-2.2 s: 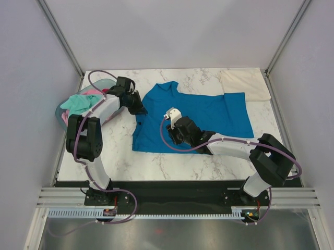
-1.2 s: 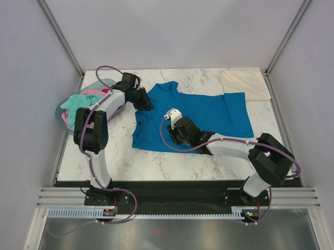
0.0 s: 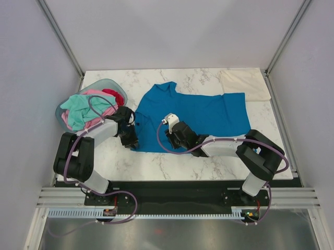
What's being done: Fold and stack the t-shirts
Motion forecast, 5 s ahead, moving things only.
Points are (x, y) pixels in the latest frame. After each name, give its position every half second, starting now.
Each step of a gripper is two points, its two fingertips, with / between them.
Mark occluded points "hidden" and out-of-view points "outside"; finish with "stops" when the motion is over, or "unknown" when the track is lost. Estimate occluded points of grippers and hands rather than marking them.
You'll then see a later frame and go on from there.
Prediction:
robot's left gripper: (135, 148)/(138, 147) (134, 146)/(137, 145) (134, 148)/(136, 147) (134, 148)/(136, 147) (134, 148)/(136, 147) (133, 147)/(135, 146) (133, 147)/(135, 146) (133, 147)/(135, 146) (133, 147)/(135, 146) (132, 147)/(135, 146) (135, 134)/(139, 133)
robot's right gripper: (169, 140)/(171, 138) (163, 138)/(166, 135) (160, 143)/(163, 139) (161, 141)/(163, 139) (161, 141)/(163, 139) (160, 138)/(162, 136) (160, 141)/(162, 138) (162, 138)/(162, 138) (167, 131)/(167, 131) (174, 125)/(175, 124) (181, 122)/(182, 121)

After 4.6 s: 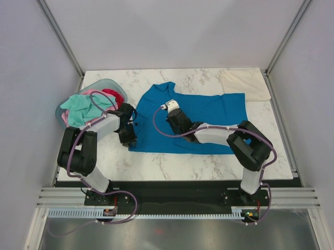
robot's left gripper: (131, 147)/(134, 146) (137, 134)/(141, 132) (140, 144)/(144, 142) (139, 145)/(143, 144) (137, 143)/(143, 140) (150, 98)/(155, 96) (158, 94)/(163, 91) (160, 94)/(163, 90) (161, 94)/(163, 91) (163, 92)/(163, 92) (159, 87)/(159, 87)
robot's right gripper: (175, 124)/(176, 123) (186, 121)/(187, 120) (231, 134)/(232, 134) (246, 148)/(248, 149) (251, 145)/(254, 148) (242, 117)/(246, 119) (236, 116)/(240, 119) (234, 114)/(238, 117) (234, 113)/(238, 115) (234, 112)/(238, 115) (237, 103)/(243, 107)

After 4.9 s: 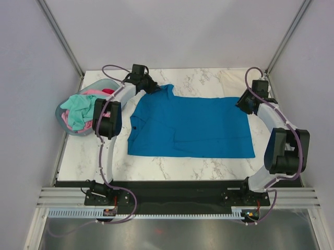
blue t-shirt: (190, 124) (190, 124) (190, 124) (190, 124) (190, 124) (190, 125) (191, 125) (191, 130) (191, 132) (191, 134) (191, 135)
robot's left gripper: (161, 89)/(161, 89) (154, 88)/(154, 88) (154, 92)/(154, 92) (153, 92)/(153, 92) (153, 92)/(153, 92) (150, 91)/(150, 91) (143, 91)/(143, 91) (142, 107)/(142, 107) (141, 118)/(141, 118) (137, 118)/(137, 118) (135, 126)/(135, 126)
robot's right gripper: (236, 105)/(241, 109) (240, 100)/(244, 104) (242, 98)/(245, 102) (243, 98)/(245, 102) (243, 97)/(245, 101) (244, 100)/(244, 100) (244, 104)/(244, 104) (247, 108)/(247, 108) (246, 120)/(246, 120) (250, 121)/(250, 121) (247, 133)/(247, 133)

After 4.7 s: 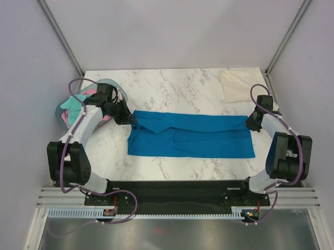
robot's left gripper: (137, 122)/(137, 122) (134, 126)/(134, 126) (134, 134)/(134, 134) (135, 139)/(135, 139) (136, 140)/(136, 140) (139, 143)/(139, 143) (142, 125)/(142, 125) (144, 108)/(144, 108) (145, 109)/(145, 109) (145, 110)/(145, 110) (140, 114)/(140, 114)
robot's right gripper: (249, 127)/(249, 127) (248, 132)/(248, 132) (249, 133)/(250, 133) (250, 129)/(251, 130) (245, 132)/(248, 134) (204, 119)/(209, 121) (167, 130)/(172, 130) (152, 132)/(157, 130) (151, 130)/(157, 128) (158, 129)/(158, 129) (162, 128)/(162, 128)

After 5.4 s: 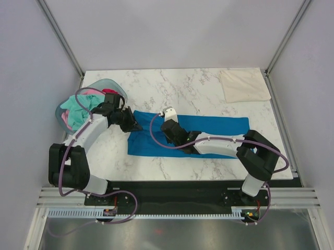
robot's left gripper: (142, 128)/(142, 128) (148, 143)/(148, 143) (147, 150)/(147, 150) (146, 152)/(146, 152) (143, 142)/(143, 142) (136, 128)/(138, 126) (138, 141)/(139, 141) stops
robot's right gripper: (169, 132)/(169, 132) (172, 136)/(172, 136) (172, 138)/(172, 138) (173, 143)/(173, 143) (169, 136)/(169, 136) (169, 124)/(171, 123) (168, 134)/(173, 130) (167, 137)/(172, 132) (163, 135)/(166, 131) (168, 129)/(168, 129) (168, 129)/(168, 129)

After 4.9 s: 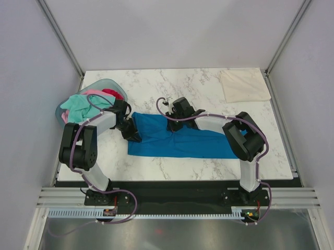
robot's left gripper: (140, 141)/(141, 140) (143, 139)/(145, 138) (141, 137)/(145, 135) (142, 145)/(145, 144) (142, 145)/(144, 144) (141, 120)/(144, 119) (138, 122)/(140, 121) (135, 114)/(139, 113) (132, 121)/(134, 120) (131, 120)/(134, 120) (136, 110)/(138, 109)
robot's right gripper: (168, 129)/(168, 129) (169, 128)/(169, 128) (168, 128)/(168, 128) (169, 128)/(169, 128) (171, 125)/(171, 125) (170, 123)/(172, 122) (170, 127)/(172, 126) (175, 127)/(177, 127) (194, 123)/(196, 123) (201, 123)/(202, 123) (203, 120)/(205, 120)

